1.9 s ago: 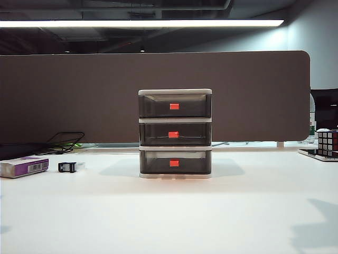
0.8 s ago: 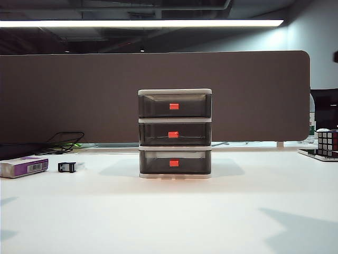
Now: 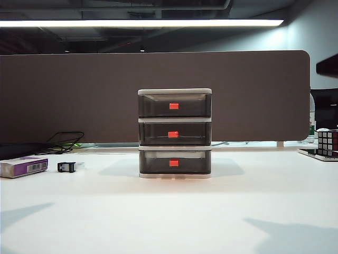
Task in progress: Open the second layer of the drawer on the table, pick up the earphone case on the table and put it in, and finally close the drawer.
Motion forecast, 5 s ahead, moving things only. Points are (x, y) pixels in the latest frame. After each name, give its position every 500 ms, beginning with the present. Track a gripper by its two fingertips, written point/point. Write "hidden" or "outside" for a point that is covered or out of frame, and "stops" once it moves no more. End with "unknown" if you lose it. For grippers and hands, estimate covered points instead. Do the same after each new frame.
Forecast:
left gripper: outside (15, 38)/(5, 43) (57, 72)/(44, 84) (89, 83)/(76, 101) (93, 91)/(78, 112) (114, 113)/(99, 134) (143, 118)/(129, 140) (160, 113)/(148, 139) (170, 111)/(160, 141) (174, 115)/(171, 148) (174, 118)/(173, 146)
right gripper: (316, 71)/(317, 67) (322, 41)/(323, 37) (314, 21)/(315, 18) (257, 28)/(258, 25) (214, 45)/(216, 43) (184, 58)/(185, 56) (177, 61)/(178, 60) (173, 70)/(175, 68) (170, 83)/(172, 81) (170, 86)/(172, 84) (166, 85)/(168, 83)

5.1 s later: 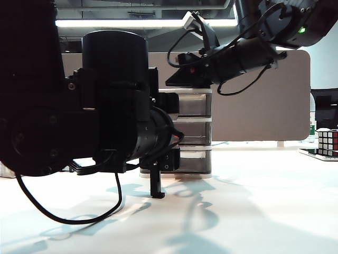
translucent middle drawer with red handle: (175, 134) (175, 134) (175, 134) (177, 134) (182, 135) (188, 138) stops
left gripper: (174, 119)/(173, 146) (174, 124)/(174, 142) (174, 130)/(174, 139) (175, 131)/(175, 138) (183, 132)/(182, 138) (190, 134)/(188, 145) (195, 115)/(185, 159) (95, 66)/(77, 97) (41, 75)/(30, 86) (3, 86)/(1, 88) outside

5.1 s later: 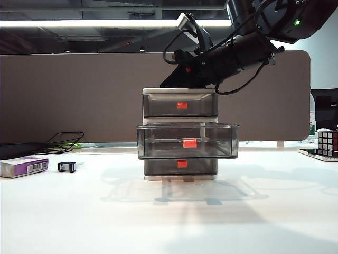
white earphone case: hidden hidden hidden hidden hidden hidden hidden (35, 80) (96, 84) (142, 89) (166, 100)
left gripper: outside outside outside outside outside outside (13, 96)/(8, 97) (70, 74)/(64, 76) (133, 78)/(127, 80) (175, 82)/(168, 84) (200, 93)/(193, 93)

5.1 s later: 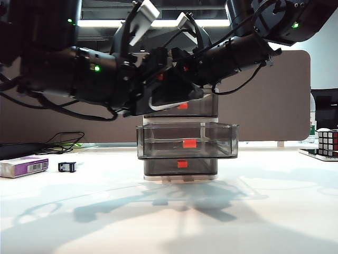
translucent middle drawer with red handle: (188, 141) (188, 141) (188, 141) (188, 141) (188, 141) (188, 140) (185, 139) (184, 137) (182, 135) stops
white earphone case: (169, 102) (171, 122) (175, 142) (175, 143) (175, 143) (175, 143) (173, 141) (172, 139) (171, 137) stops
left gripper: (203, 94)/(196, 94) (202, 92)/(191, 92) (195, 67)/(183, 67) (175, 85)/(170, 86) (175, 119)/(171, 119) (180, 132)/(177, 131) (179, 144)/(176, 143) (180, 150)/(176, 149) (184, 141)/(181, 139) (176, 139)/(173, 138) (141, 108)/(137, 108)

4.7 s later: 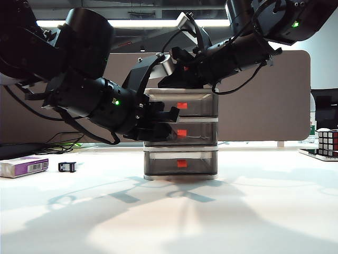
left gripper: (176, 138)/(173, 137) (114, 85)/(110, 85) outside (5, 62)/(2, 64) outside outside outside outside outside outside outside
right gripper: (158, 86)/(160, 85) (159, 87)/(160, 85) (169, 86)/(171, 84) (213, 38)/(215, 35) (276, 31)/(277, 27) (319, 77)/(319, 72) outside outside outside outside outside

